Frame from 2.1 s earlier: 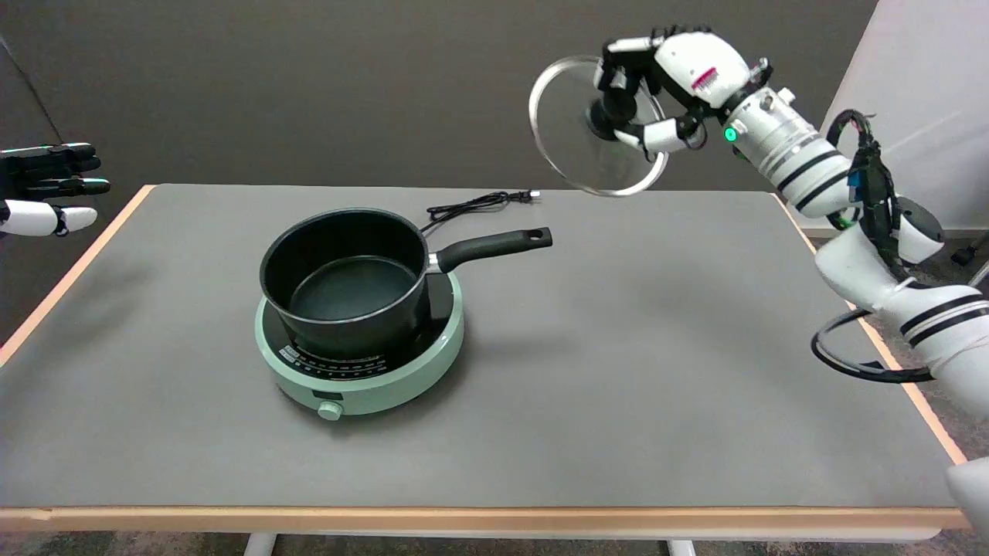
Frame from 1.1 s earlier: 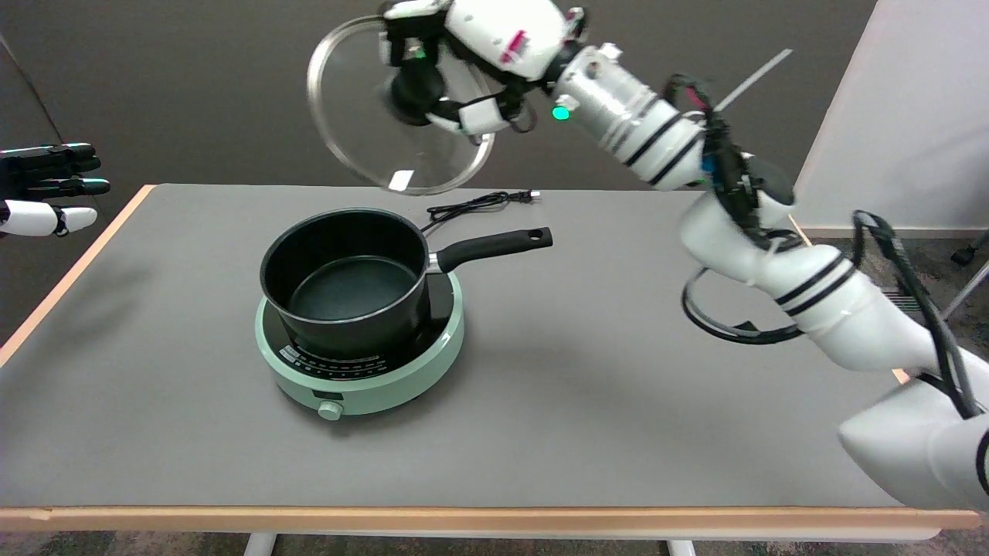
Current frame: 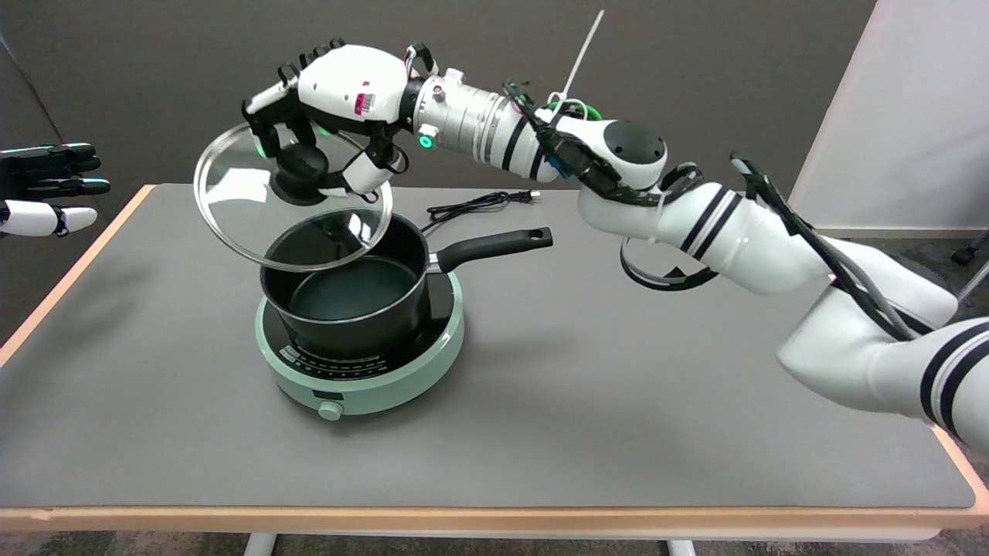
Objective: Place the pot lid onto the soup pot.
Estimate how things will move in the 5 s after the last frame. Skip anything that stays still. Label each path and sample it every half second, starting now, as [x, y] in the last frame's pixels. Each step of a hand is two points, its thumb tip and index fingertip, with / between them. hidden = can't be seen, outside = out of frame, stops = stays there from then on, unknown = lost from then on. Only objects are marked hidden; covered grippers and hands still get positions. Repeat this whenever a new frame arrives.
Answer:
glass pot lid with black knob: [294, 193] [302, 194] [310, 195] [316, 198] [313, 207] [320, 197] [328, 209] [345, 236] [347, 236] [340, 235] [339, 245]
right robot hand: [324, 188]/[281, 162] [330, 187]/[286, 165] [336, 186]/[291, 169] [340, 186]/[294, 173] [339, 191]/[291, 178] [343, 180]/[294, 168] [350, 192]/[300, 183] [364, 218]/[315, 210] [366, 217]/[318, 211] [359, 216]/[309, 208] [356, 224]/[308, 215]

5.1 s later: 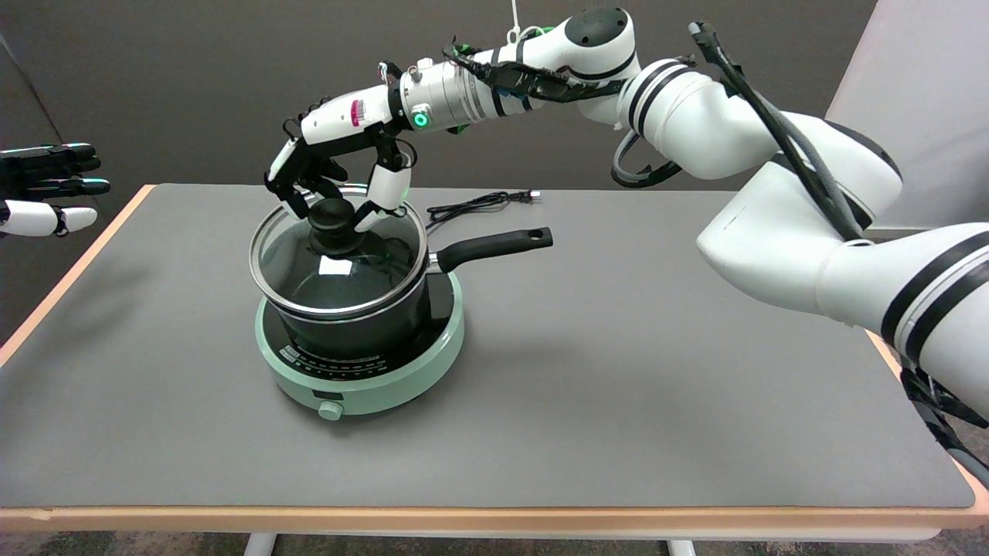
glass pot lid with black knob: [338, 247] [342, 254] [341, 258] stops
right robot hand: [355, 226]/[307, 216] [361, 233]/[311, 224] [356, 233]/[306, 230] [349, 232]/[298, 235] [352, 236]/[292, 233] [359, 250]/[253, 195] [336, 247]/[232, 170] [314, 244]/[210, 145] [308, 249]/[207, 151] [303, 255]/[204, 157] [299, 257]/[205, 161]

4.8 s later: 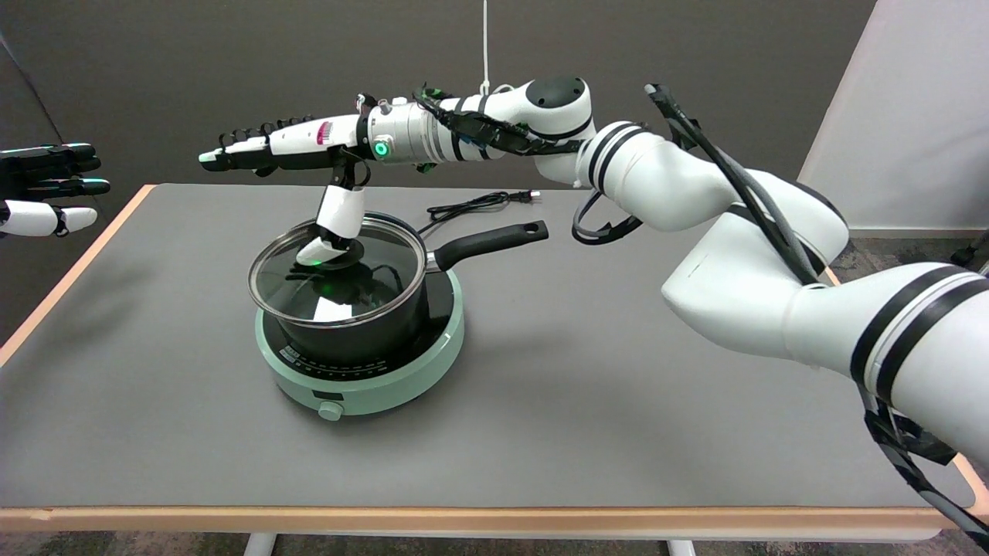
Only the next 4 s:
right robot hand: [300, 258]/[202, 161] [299, 257]/[208, 161] [321, 219]/[247, 133] [358, 157]/[309, 86] [396, 94]/[371, 40] [533, 63]/[525, 39] [630, 54]/[618, 39] [701, 57]/[678, 40] [771, 60]/[737, 42]

